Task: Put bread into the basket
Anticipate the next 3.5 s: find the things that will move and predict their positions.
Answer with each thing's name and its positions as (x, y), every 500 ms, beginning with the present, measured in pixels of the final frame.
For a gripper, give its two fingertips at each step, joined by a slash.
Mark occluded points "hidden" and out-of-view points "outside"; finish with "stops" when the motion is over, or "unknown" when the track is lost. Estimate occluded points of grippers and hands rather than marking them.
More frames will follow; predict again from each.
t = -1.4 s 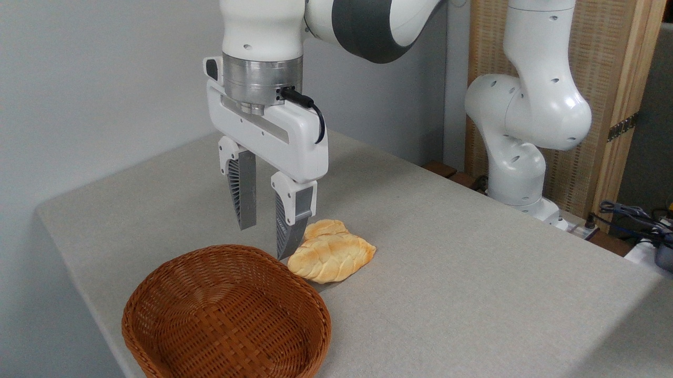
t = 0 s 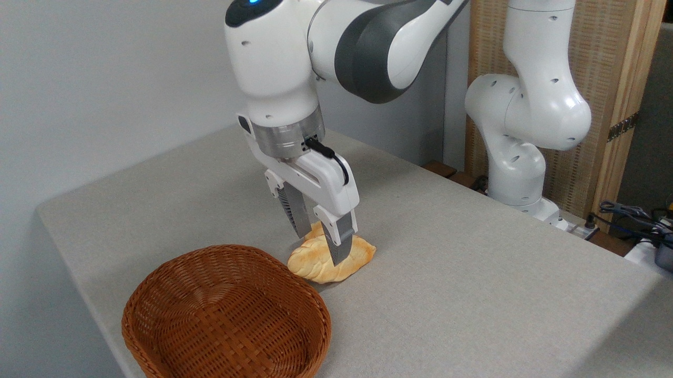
long twisted bread loaf: (330, 258) (330, 258) (329, 257) (309, 242) (257, 235) (209, 287) (192, 332) (193, 335)
robot gripper: (304, 236)/(336, 266) (310, 246)/(336, 271) (311, 248)/(330, 268) (292, 230)/(306, 247) (241, 217)/(254, 237) (204, 239)/(220, 267) (215, 227)/(243, 263) (238, 205)/(269, 238)

